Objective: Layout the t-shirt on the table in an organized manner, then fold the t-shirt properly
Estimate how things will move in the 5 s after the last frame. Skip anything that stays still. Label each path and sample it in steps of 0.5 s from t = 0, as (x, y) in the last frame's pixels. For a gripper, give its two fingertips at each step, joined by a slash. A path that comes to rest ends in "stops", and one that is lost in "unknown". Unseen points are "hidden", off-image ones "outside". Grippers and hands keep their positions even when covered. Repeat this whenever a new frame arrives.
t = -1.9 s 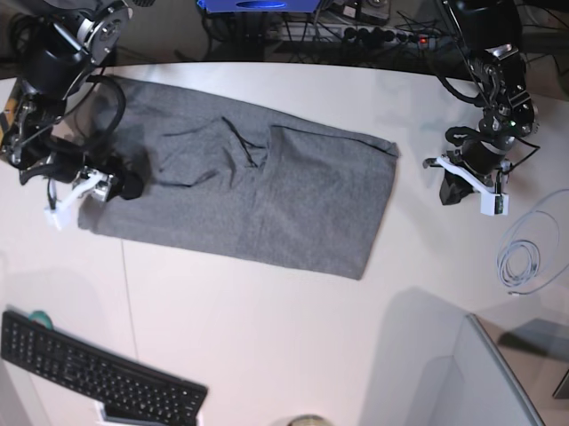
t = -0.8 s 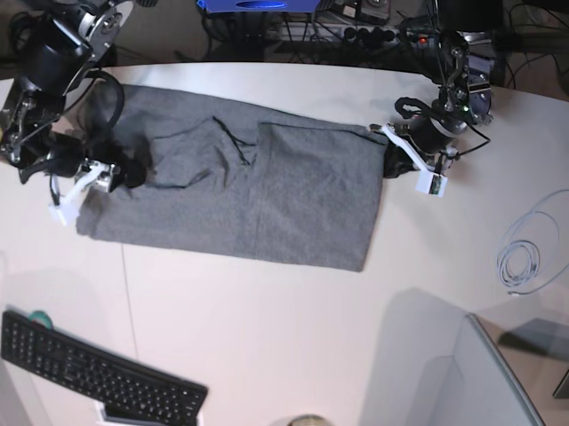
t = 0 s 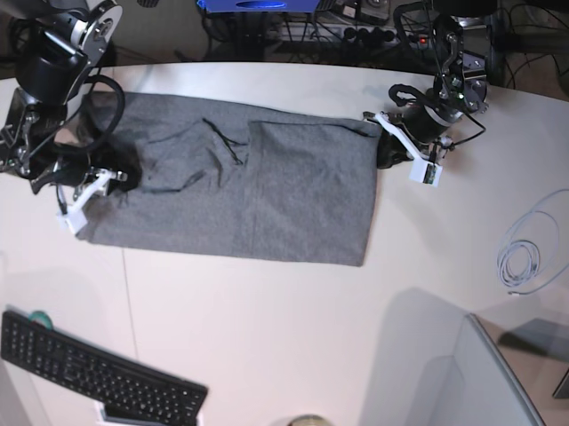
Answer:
grey t-shirt: (229, 180) (227, 182) (226, 185) (227, 187) (239, 192) (249, 196) (261, 198) stops
robot's left gripper: (375, 165)/(375, 165) (368, 165)/(368, 165) (340, 159)/(340, 159) (320, 162)/(319, 162) (312, 166)/(312, 165) (315, 166)/(315, 166) (386, 172)/(386, 172) (465, 148)/(465, 148) (473, 136)/(473, 136) stops
robot's right gripper: (134, 183)/(126, 180) (131, 180)/(129, 179) (143, 190)/(141, 190) (167, 201)/(165, 201) (229, 228)/(226, 228) (242, 219)/(240, 219) (251, 222)/(248, 222) (287, 208)/(263, 213) (329, 212)/(301, 219) (354, 211)/(327, 223) (255, 264)/(255, 264)

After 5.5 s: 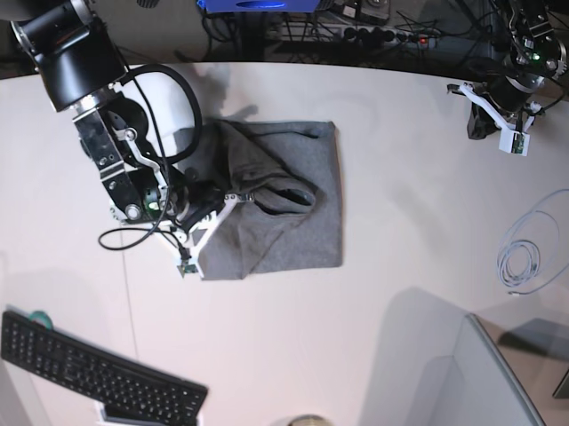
grey t-shirt: (264, 198) (265, 196) (266, 194) (267, 193) (268, 192) (269, 191) (269, 190) (269, 190) (268, 187) (265, 181) (279, 172)
robot's left gripper: (472, 135)/(472, 135) (472, 135)/(471, 135) (472, 134)/(471, 134) (470, 133)/(470, 133) (470, 141)/(470, 141) (468, 137)/(468, 137) (417, 187)/(390, 180) (372, 202)/(329, 196) (346, 195)/(327, 194) (325, 185)/(323, 184) (347, 198)/(345, 196)
robot's right gripper: (216, 218)/(216, 218) (274, 238)/(274, 238) (314, 256)/(314, 256) (270, 187)/(270, 187) (314, 143)/(314, 143) (331, 143)/(331, 143) (209, 196)/(208, 196) (179, 188)/(179, 188) (178, 189)/(178, 189) (117, 191)/(116, 191) (74, 170)/(74, 170)

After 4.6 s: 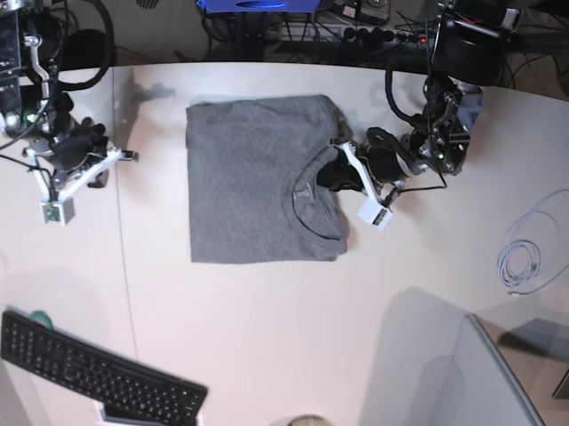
grey t-shirt: (265, 180) (283, 170) (274, 161) (266, 156) (266, 153) (266, 144) (266, 138) stops
robot's left gripper: (326, 182)/(324, 181) (345, 208)/(344, 204) (261, 218)/(261, 215) (264, 212)/(263, 209) (268, 206)/(268, 202) (268, 224)/(268, 192) (263, 293)/(255, 241) (343, 223)/(343, 223) (416, 68)/(416, 68) outside outside
robot's right gripper: (101, 190)/(101, 190) (80, 163)/(80, 163) (94, 150)/(94, 150) (93, 138)/(93, 137) (94, 139)/(94, 138) (95, 132)/(95, 132) (112, 131)/(112, 131) (142, 135)/(142, 135) (98, 44)/(97, 44) outside outside

